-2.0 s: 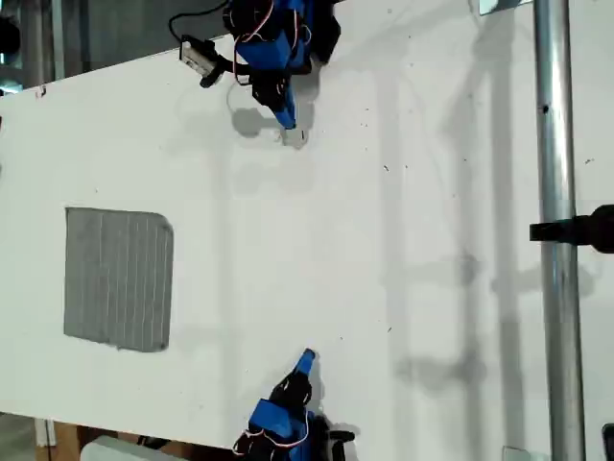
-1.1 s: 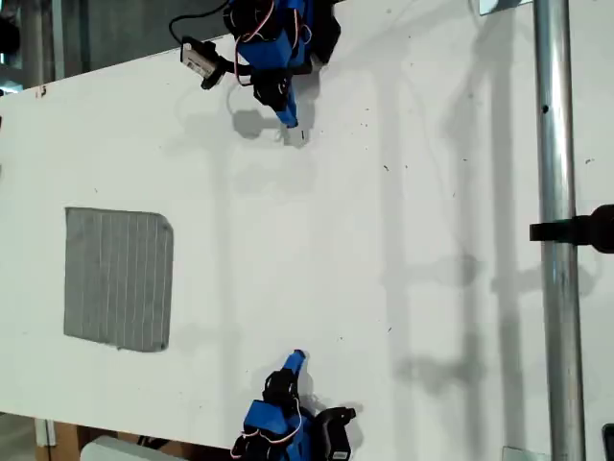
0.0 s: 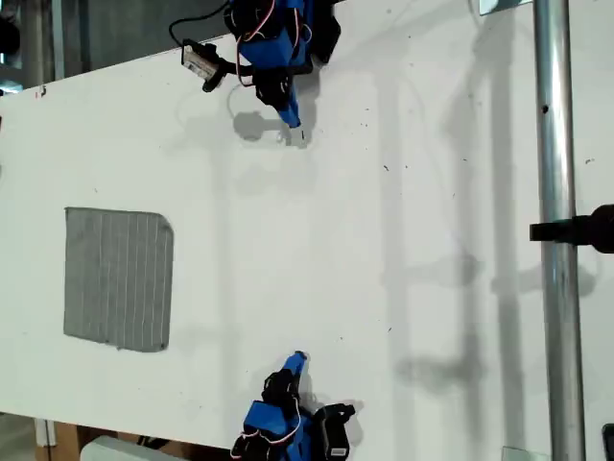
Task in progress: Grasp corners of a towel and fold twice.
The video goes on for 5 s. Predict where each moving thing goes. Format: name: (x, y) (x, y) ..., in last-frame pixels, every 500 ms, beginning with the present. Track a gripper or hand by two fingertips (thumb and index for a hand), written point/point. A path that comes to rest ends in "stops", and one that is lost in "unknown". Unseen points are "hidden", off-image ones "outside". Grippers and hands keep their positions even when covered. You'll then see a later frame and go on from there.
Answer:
hand on the left: outside outside outside outside outside (566, 118)/(548, 107) (518, 129)/(502, 112) (506, 142)/(490, 127) (502, 150)/(486, 136) (509, 153)/(493, 140) (516, 155)/(500, 143)
hand on the right: outside outside outside outside outside (578, 410)/(582, 389) (562, 402)/(566, 381) (538, 404)/(542, 414) (515, 403)/(526, 394) (509, 399)/(516, 404) (503, 394)/(507, 414)
robot's left gripper: (299, 351)/(299, 351) (284, 359)/(284, 359) (252, 357)/(252, 357) (215, 356)/(215, 357) (183, 352)/(184, 352) (167, 342)/(167, 342) (156, 334)/(156, 334) (159, 331)/(159, 331) (162, 337)/(162, 337) (163, 338)/(163, 339) (149, 334)/(149, 334)
robot's right gripper: (295, 115)/(295, 115) (280, 126)/(280, 126) (241, 159)/(241, 159) (202, 184)/(202, 184) (186, 190)/(186, 190) (175, 197)/(175, 197) (157, 210)/(157, 210) (143, 217)/(143, 217) (152, 220)/(152, 220) (160, 218)/(160, 218) (163, 219)/(163, 219)

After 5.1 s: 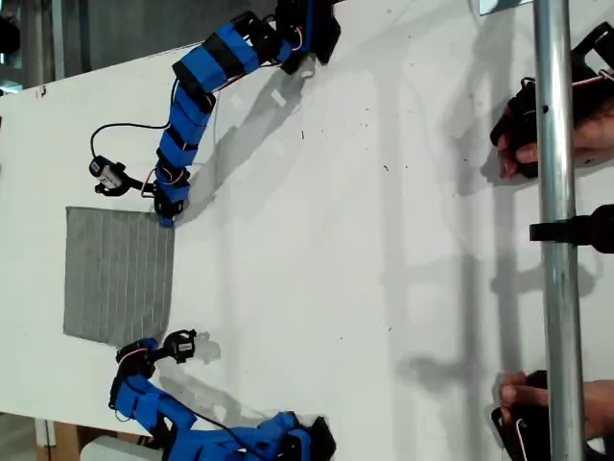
gray striped towel: (119, 278) (120, 277) (120, 277) (121, 277) (129, 278) (147, 278) (165, 272) (167, 271) (167, 271) (168, 271) (178, 268)
hand on the left: (517, 156)/(501, 143) (524, 152)/(506, 139) (503, 147)/(487, 132) (514, 155)/(498, 141) (548, 152)/(525, 144) (587, 146)/(576, 136) outside outside (610, 154)/(590, 119) (592, 149)/(581, 140) outside
hand on the right: (502, 394)/(506, 415) (511, 401)/(515, 427) (500, 396)/(507, 420) (510, 393)/(518, 413) (558, 388)/(549, 403) (600, 375)/(606, 389) outside outside (609, 389)/(611, 408) (608, 365)/(611, 387) outside
robot's left gripper: (145, 333)/(145, 333) (141, 331)/(141, 331) (142, 330)/(142, 330) (152, 332)/(152, 333) (170, 337)/(170, 337) (198, 331)/(198, 331) (212, 334)/(212, 334) (225, 334)/(225, 334) (193, 332)/(193, 332) (202, 325)/(202, 326) (224, 327)/(224, 327)
robot's right gripper: (163, 219)/(163, 219) (154, 228)/(154, 228) (141, 227)/(141, 227) (161, 221)/(161, 221) (175, 220)/(175, 220) (195, 213)/(195, 213) (212, 204)/(212, 204) (220, 188)/(220, 189) (189, 235)/(189, 236) (201, 217)/(201, 217) (220, 204)/(221, 206)

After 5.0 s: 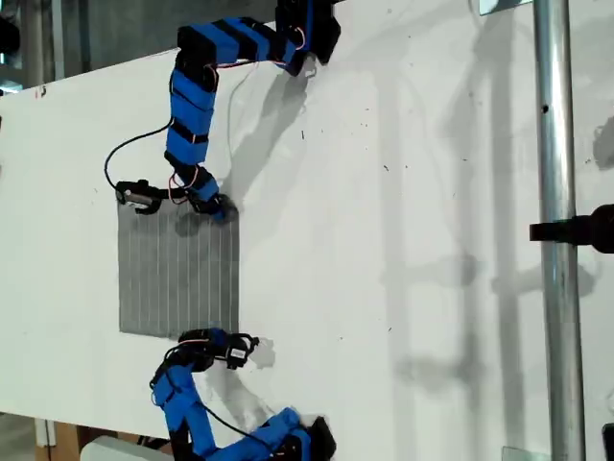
gray striped towel: (178, 268) (193, 273) (207, 279) stops
robot's left gripper: (224, 327)/(224, 327) (258, 339)/(258, 339) (259, 328)/(259, 328) (246, 360)/(246, 360) (230, 399)/(230, 399) (230, 398)/(230, 398) (230, 377)/(234, 383) (244, 367)/(244, 385) (253, 367)/(256, 390) (254, 368)/(257, 390) (252, 356)/(255, 376)
robot's right gripper: (220, 204)/(221, 206) (244, 179)/(245, 180) (240, 181)/(241, 182) (222, 165)/(222, 166) (215, 103)/(215, 103) (217, 103)/(217, 105) (212, 140)/(216, 153) (213, 168)/(223, 190) (227, 194)/(237, 212) (241, 202)/(250, 215) (246, 198)/(246, 199)

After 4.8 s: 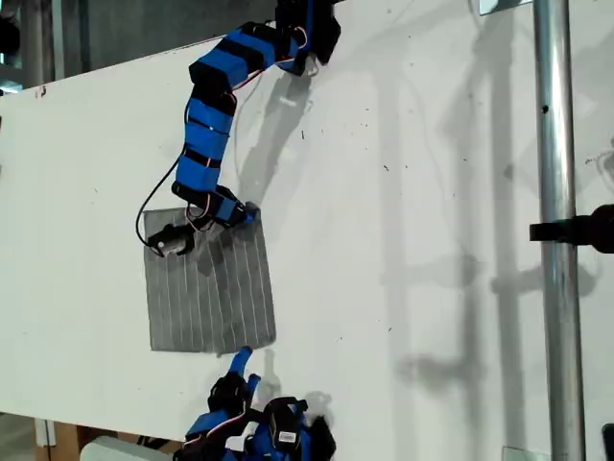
gray striped towel: (208, 279) (210, 275) (212, 271) (213, 268) (216, 265) (231, 260) (246, 256) (225, 255) (216, 258) (221, 264) (225, 269)
robot's left gripper: (253, 366)/(256, 387) (255, 343)/(255, 366) (267, 330)/(264, 355) (270, 327)/(267, 341) (269, 323)/(269, 324) (293, 321)/(292, 321) (289, 316)/(289, 316) (207, 312)/(207, 313) (221, 313)/(221, 314) (231, 315)/(231, 316) (221, 336)/(221, 340)
robot's right gripper: (244, 202)/(245, 203) (247, 194)/(247, 194) (245, 194)/(246, 194) (242, 195)/(242, 195) (240, 193)/(240, 193) (265, 182)/(265, 182) (265, 185)/(265, 185) (188, 187)/(188, 187) (204, 188)/(205, 188) (223, 183)/(226, 188) (208, 149)/(212, 165)

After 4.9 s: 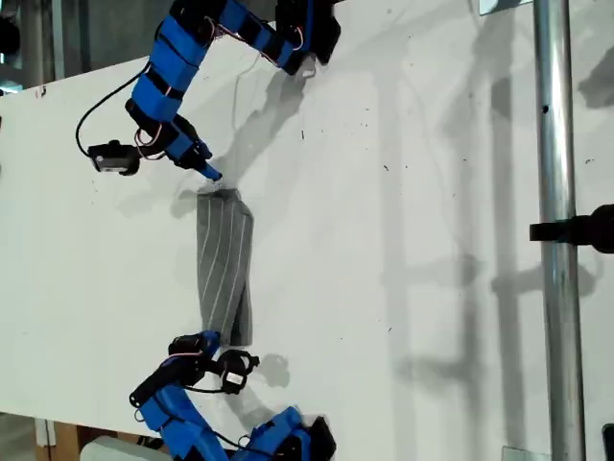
gray striped towel: (225, 269) (225, 270) (225, 271) (225, 271) (225, 271) (225, 277) (246, 215) (260, 197) (261, 202) (260, 207) (260, 207)
robot's left gripper: (220, 335)/(220, 338) (232, 337)/(229, 360) (228, 341)/(228, 359) (284, 350)/(284, 350) (291, 348)/(291, 348) (292, 349)/(292, 349) (293, 350)/(293, 350) (297, 349)/(297, 349) (296, 348)/(296, 348) (300, 347)/(300, 348) (303, 346)/(303, 346)
robot's right gripper: (208, 155)/(212, 171) (210, 129)/(213, 148) (222, 114)/(223, 134) (234, 118)/(230, 135) (222, 177)/(218, 199) (220, 210)/(217, 227) (246, 148)/(246, 148) (251, 138)/(251, 139) (238, 212)/(237, 227) (212, 178)/(211, 182) (271, 119)/(271, 119)

